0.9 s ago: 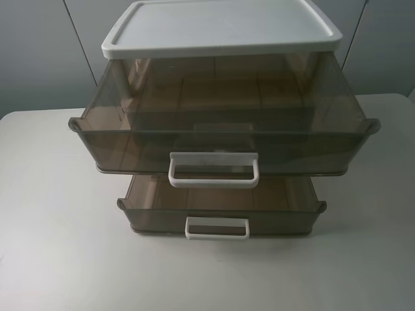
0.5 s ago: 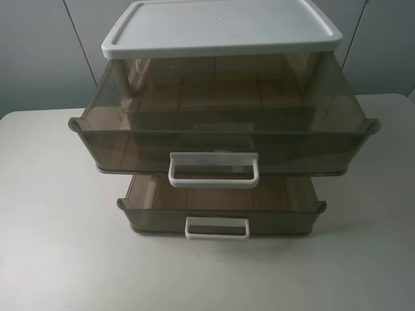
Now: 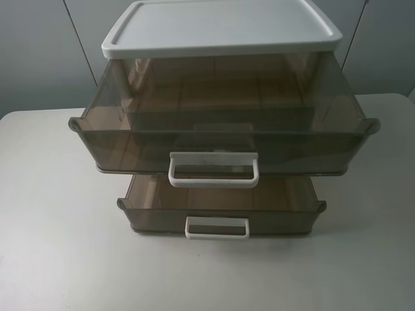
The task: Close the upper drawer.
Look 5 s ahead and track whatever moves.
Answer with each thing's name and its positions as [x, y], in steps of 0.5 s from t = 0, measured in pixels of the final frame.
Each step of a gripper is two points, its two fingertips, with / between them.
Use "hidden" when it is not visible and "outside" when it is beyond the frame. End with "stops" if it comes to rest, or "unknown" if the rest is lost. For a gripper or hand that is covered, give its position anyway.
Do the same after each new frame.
translucent brown drawer with white handle: [222, 114] [222, 114] [222, 114] [222, 114] [222, 114] [222, 104] [222, 93] [221, 83] [221, 75] stops
black robot gripper: outside outside [323, 171]/[346, 307] [273, 171]/[243, 274] [188, 177]/[159, 216] [164, 157]/[158, 164] [168, 113]/[165, 118] [160, 97]/[157, 101] [166, 74]/[164, 77] [183, 88]/[180, 92] [240, 98]/[237, 104]

